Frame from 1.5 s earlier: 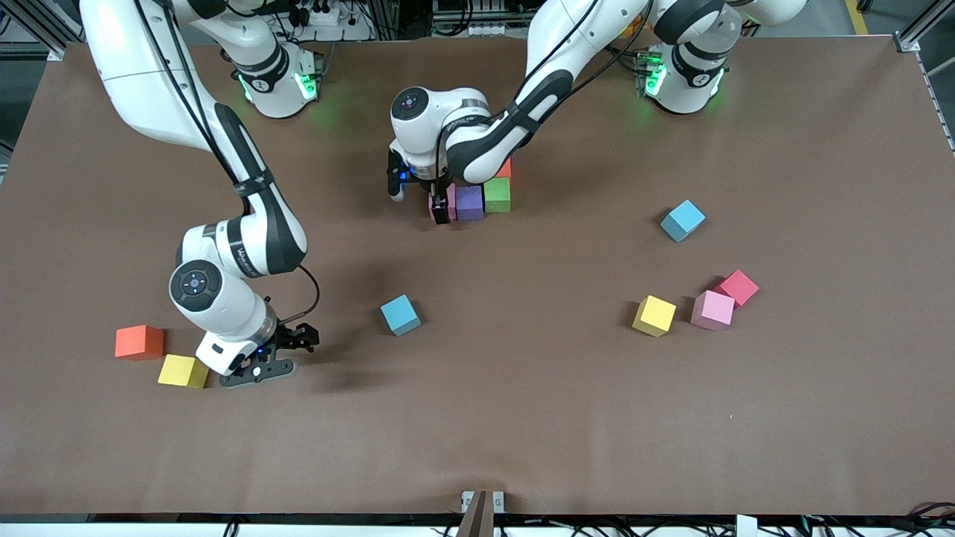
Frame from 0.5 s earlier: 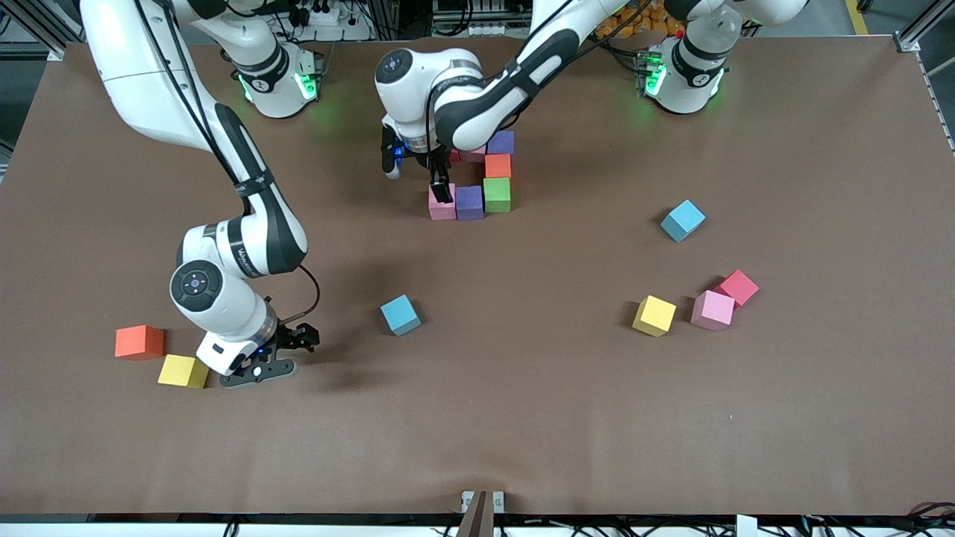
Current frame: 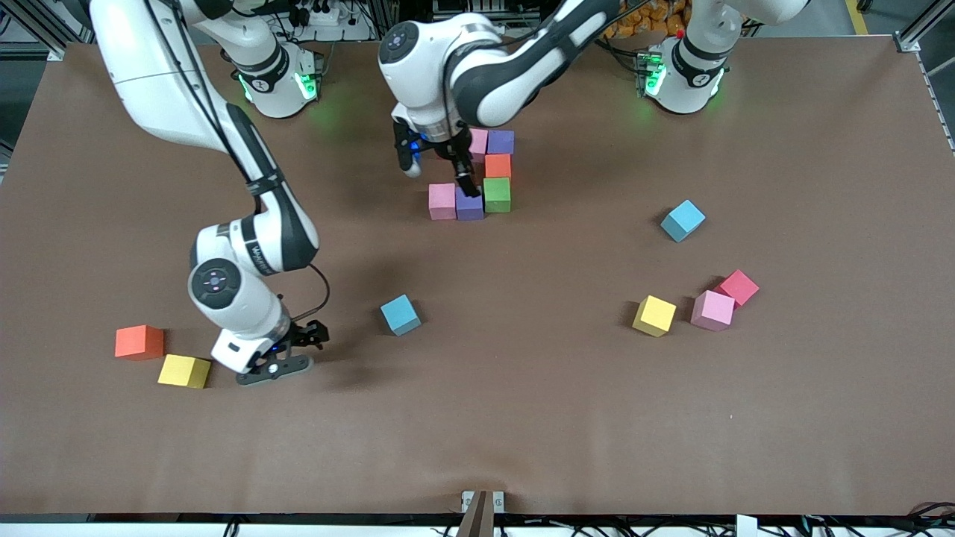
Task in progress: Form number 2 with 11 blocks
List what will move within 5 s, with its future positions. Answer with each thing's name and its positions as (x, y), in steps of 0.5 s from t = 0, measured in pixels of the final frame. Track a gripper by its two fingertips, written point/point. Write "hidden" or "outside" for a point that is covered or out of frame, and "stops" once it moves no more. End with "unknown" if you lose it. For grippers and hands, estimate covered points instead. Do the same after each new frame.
robot's left gripper: (468, 162)/(476, 195) (535, 192)/(561, 226) (612, 236)/(653, 265) (658, 258)/(706, 277) (687, 275)/(731, 292) (658, 277)/(700, 296) (640, 293)/(680, 311) (637, 304)/(677, 320) (637, 309)/(676, 326) (637, 312)/(675, 329) (641, 318)/(666, 327)
robot's right gripper: (276, 357)/(318, 346) (337, 349)/(374, 328) (370, 340)/(402, 312) (397, 325)/(427, 296) (386, 331)/(416, 302) (384, 331)/(414, 303) (383, 331)/(412, 303) (381, 331)/(411, 303) (387, 327)/(406, 310) (401, 316)/(422, 303) (421, 287)/(444, 280)

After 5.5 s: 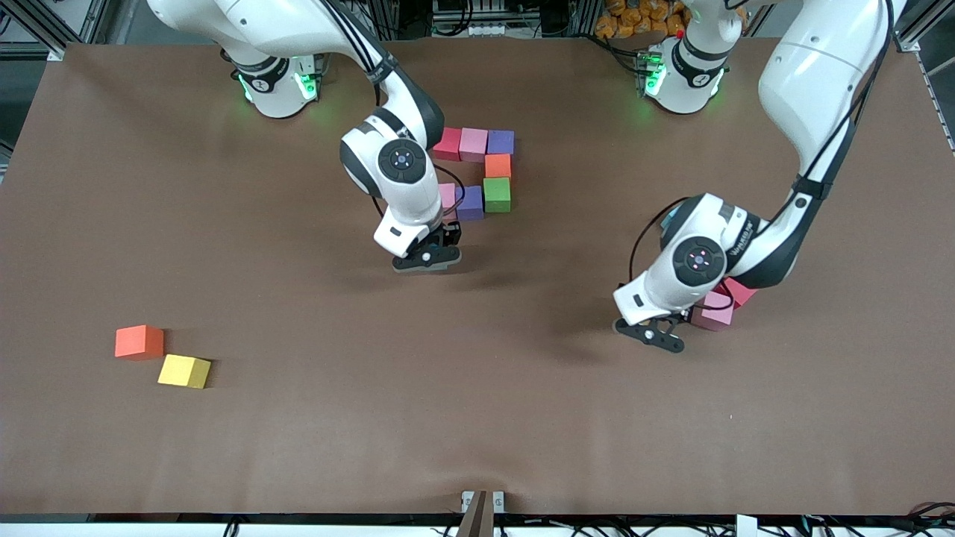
robot's left gripper: (629, 309)/(654, 318) (617, 296)/(643, 304) (599, 288)/(625, 294) (597, 287)/(624, 293) (594, 285)/(620, 292) (580, 280)/(607, 285) (562, 272)/(589, 275) (554, 268)/(580, 271) (552, 268)/(578, 271) (523, 263)/(549, 264) (481, 263)/(505, 261)
robot's right gripper: (419, 254)/(442, 250) (435, 233)/(457, 230) (436, 227)/(457, 222) (434, 229)/(456, 225) (434, 229)/(455, 225) (433, 229)/(454, 225) (433, 229)/(454, 225) (422, 230)/(456, 224) (414, 238)/(453, 233) (352, 275)/(393, 279) (240, 319)/(280, 330)

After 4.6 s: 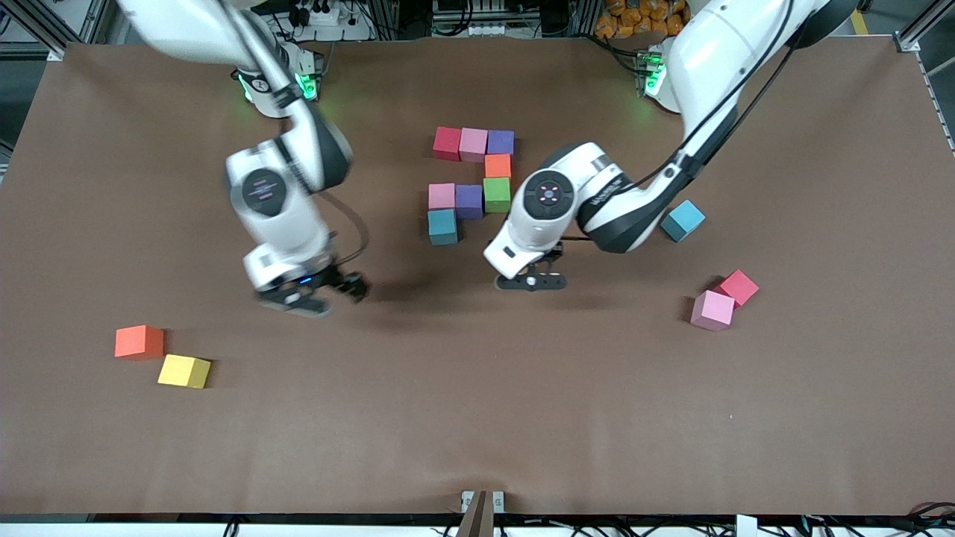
yellow block: (184, 371) (184, 371) (184, 371) (184, 371) (184, 371) (184, 372) (202, 380) (225, 371) (249, 357) (270, 339) (283, 328)
robot's left gripper: (508, 261)/(533, 262) (473, 265)/(498, 263) (454, 261)/(478, 260) (447, 260)/(471, 258) (440, 260)/(464, 258) (430, 261)/(454, 259) (433, 263)/(456, 261) (433, 262)/(456, 260) (433, 260)/(456, 258) stops
robot's right gripper: (318, 289)/(359, 298) (218, 327)/(259, 336) (170, 361)/(212, 365) (150, 367)/(192, 369) (160, 369)/(201, 370) (168, 369)/(198, 370) (186, 376)/(212, 376) (208, 375)/(232, 374) (235, 356)/(261, 353) (257, 338)/(282, 334) (272, 329)/(297, 324)

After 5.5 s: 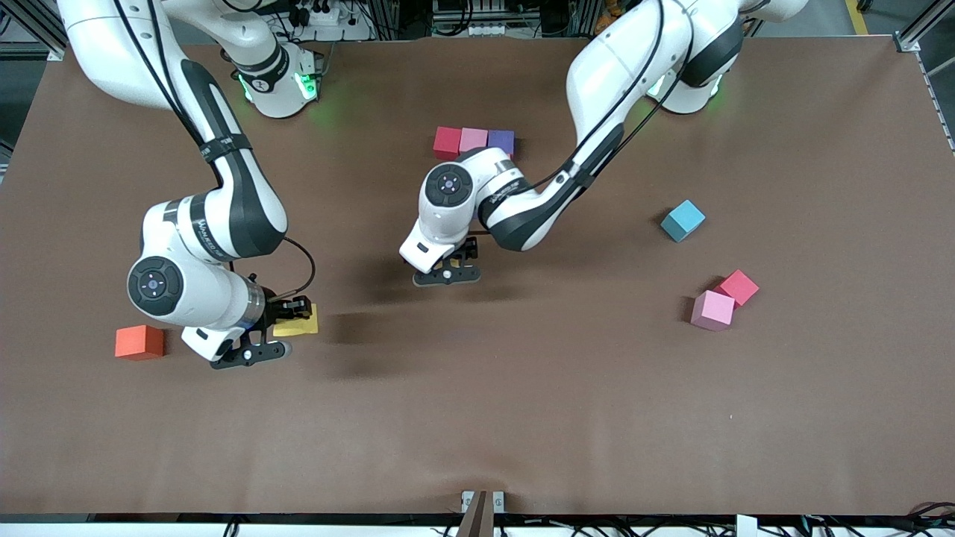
yellow block: (295, 319) (324, 309) (398, 277) (435, 256) (460, 253) (468, 253) stops
robot's left gripper: (419, 265)/(458, 261) (464, 270)/(510, 269) (590, 271)/(640, 276) (675, 271)/(724, 278) (708, 294)/(753, 306) (691, 310)/(733, 321) (693, 314)/(734, 327) (693, 312)/(733, 324) (693, 312)/(725, 322) (694, 316)/(720, 324) (689, 310)/(717, 315)
robot's right gripper: (281, 319)/(306, 314) (311, 308)/(336, 305) (386, 268)/(411, 274) (428, 239)/(449, 252) (461, 237)/(477, 254) (470, 239)/(481, 258) (479, 237)/(488, 256) (473, 243)/(480, 263) stops

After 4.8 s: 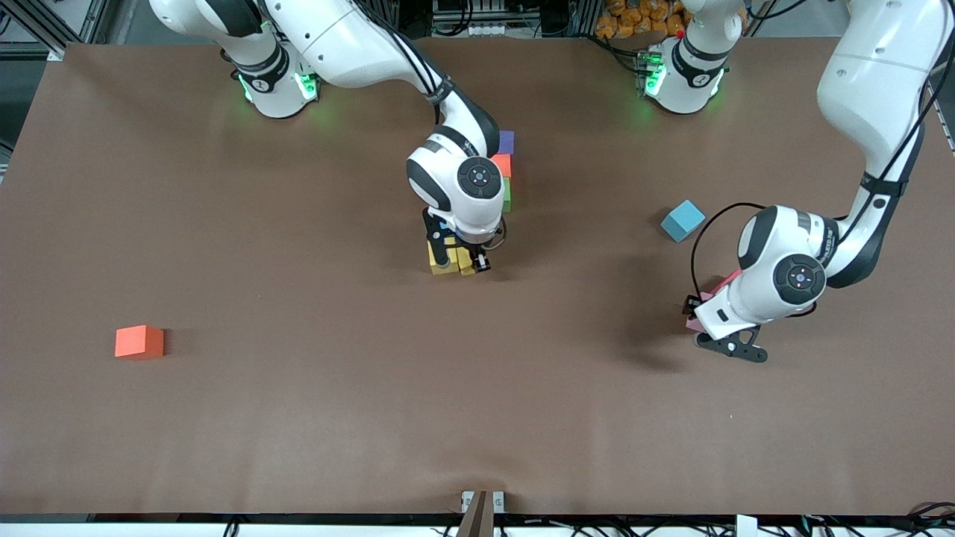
pink block: (707, 313) (689, 288) (634, 260) hidden (579, 246) (557, 246) (545, 245) (535, 242) (522, 239) (515, 235) (509, 232)
robot's left gripper: (693, 318)/(719, 324) (674, 294)/(703, 293) (634, 275)/(658, 261) (590, 260)/(608, 241) (579, 258)/(591, 235) (558, 257)/(566, 234) (546, 260)/(550, 236) (539, 255)/(544, 232) (520, 255)/(523, 233) (515, 248)/(515, 225) (516, 248)/(516, 227)
robot's right gripper: (469, 245)/(476, 265) (470, 245)/(475, 265) (470, 245)/(475, 265) (469, 243)/(474, 264) (469, 243)/(474, 263) (465, 233)/(475, 268) (466, 235)/(476, 270) (466, 232)/(475, 268) (449, 236)/(463, 273) (382, 259)/(405, 296) (291, 276)/(325, 305)

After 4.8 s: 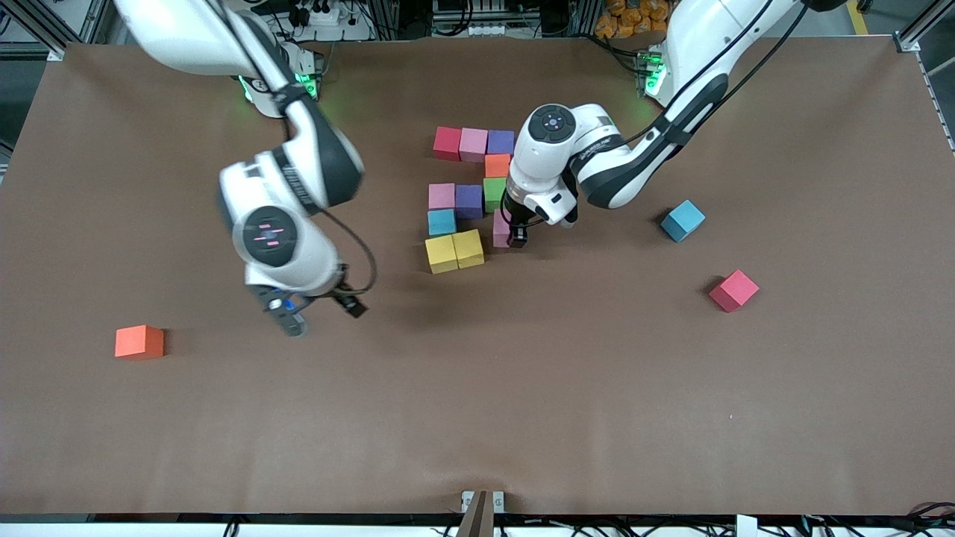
pink block: (509, 230) (510, 238) (510, 244) (507, 248) (503, 248) (500, 247) stops
robot's left gripper: (512, 244)/(511, 222) (516, 253)/(518, 232) (512, 258)/(513, 237) (513, 264)/(514, 242) (507, 263)/(508, 242) (505, 262)/(506, 240) stops
robot's right gripper: (323, 271)/(354, 304) (251, 276)/(290, 300) (206, 257)/(254, 269) (177, 234)/(230, 236) (148, 210)/(206, 207) (121, 202)/(182, 197) (115, 198)/(175, 194) (116, 195)/(176, 191) (109, 197)/(170, 198) (95, 198)/(158, 201) (100, 209)/(162, 210)

